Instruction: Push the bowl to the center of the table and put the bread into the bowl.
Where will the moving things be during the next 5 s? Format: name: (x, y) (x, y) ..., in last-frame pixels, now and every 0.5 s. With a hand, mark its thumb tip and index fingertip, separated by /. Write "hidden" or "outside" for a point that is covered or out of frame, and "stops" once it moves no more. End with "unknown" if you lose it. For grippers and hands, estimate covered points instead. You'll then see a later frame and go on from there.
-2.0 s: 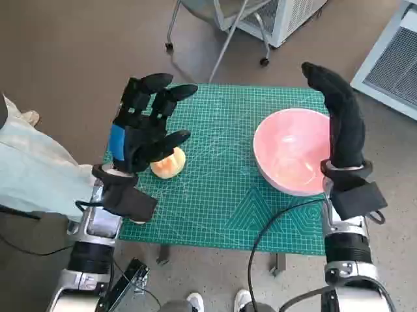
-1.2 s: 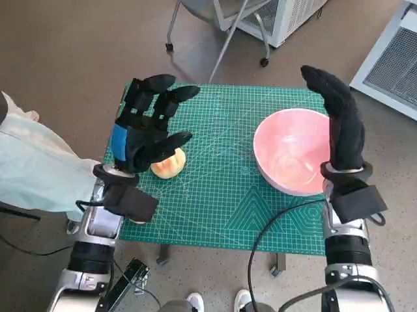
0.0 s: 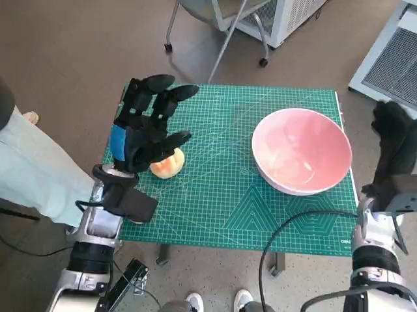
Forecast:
pink bowl: (302, 151) (302, 151) (294, 151) (273, 151) (253, 150) (240, 149) stops
left robot hand: (190, 135)/(197, 88) (188, 133)/(195, 88) (181, 138)/(188, 92) (172, 142)/(178, 97) (165, 146)/(169, 102) (159, 150)/(161, 105) (147, 153)/(151, 109) (133, 165)/(144, 123) (128, 187)/(146, 144) (123, 208)/(148, 166) (123, 218)/(150, 180)
right robot hand: (414, 125)/(390, 103) (399, 129)/(374, 118) (376, 129)/(350, 121) (355, 120)/(330, 113) (337, 111)/(310, 105) (322, 103)/(296, 99) (329, 87)/(302, 80) (338, 75)/(309, 59) (329, 88)/(298, 66) (321, 101)/(287, 73) (318, 107)/(283, 76)

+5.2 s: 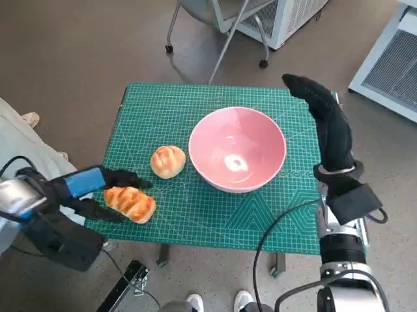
long bread loaf: (129, 202) (129, 197) (129, 192) (129, 187) (144, 163) (159, 140) (181, 122) (224, 131) (233, 144) (241, 151) (243, 152)
left robot hand: (124, 219)/(151, 185) (126, 213)/(150, 182) (127, 207)/(148, 179) (129, 201)/(147, 177) (141, 179)/(161, 152) (153, 157)/(175, 128) (173, 140)/(197, 110) (215, 146)/(242, 119) (227, 157)/(251, 133) (222, 158)/(249, 124) (200, 159)/(226, 112)
right robot hand: (319, 107)/(284, 77) (323, 110)/(288, 79) (328, 113)/(291, 82) (332, 116)/(295, 84) (330, 116)/(294, 85) (329, 117)/(294, 85) (328, 117)/(294, 85) (330, 116)/(296, 85) (344, 117)/(307, 89) (355, 123)/(317, 92) (353, 123)/(315, 92)

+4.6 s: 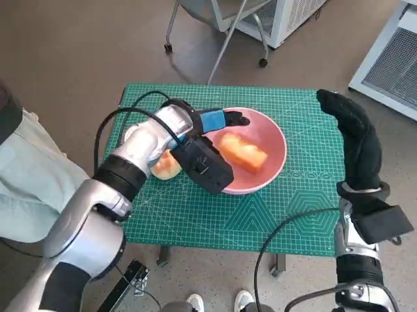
left robot hand: (220, 157)/(249, 122) (194, 159)/(221, 110) (169, 161)/(193, 99) (148, 163)/(170, 92) (149, 166)/(171, 105) (149, 170)/(171, 118) (155, 172)/(176, 126) (161, 174)/(183, 133) (166, 178)/(190, 142) (170, 170)/(188, 149) (168, 172)/(186, 155)
right robot hand: (358, 125)/(319, 92) (352, 123)/(314, 91) (347, 121)/(309, 90) (342, 119)/(305, 89) (341, 118)/(303, 88) (340, 116)/(301, 87) (347, 116)/(304, 86) (354, 118)/(308, 87) (362, 122)/(311, 89) (355, 124)/(311, 92) (355, 124)/(311, 92)

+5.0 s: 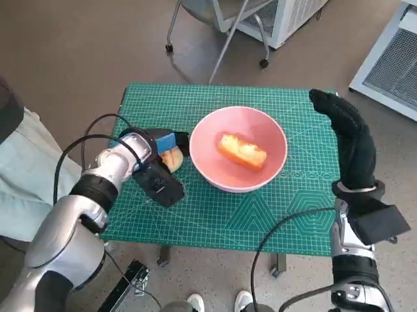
round bread bun: (167, 158) (172, 127) (177, 96) (216, 109) (226, 139) (221, 150) (233, 166) (229, 166) (228, 163) stops
left robot hand: (168, 172)/(186, 155) (174, 144)/(194, 123) (181, 117)/(201, 91) (214, 130)/(241, 108) (220, 158)/(252, 139) (220, 161)/(257, 134) (222, 153)/(261, 122) (223, 146)/(259, 106) (201, 135)/(226, 88) (175, 122)/(186, 70) (167, 122)/(175, 68)
right robot hand: (355, 124)/(311, 92) (353, 123)/(310, 91) (351, 122)/(309, 91) (349, 123)/(307, 92) (360, 123)/(314, 90) (367, 123)/(320, 89) (369, 123)/(321, 88) (368, 117)/(317, 82) (362, 107)/(311, 73) (355, 97)/(306, 63) (352, 95)/(304, 62)

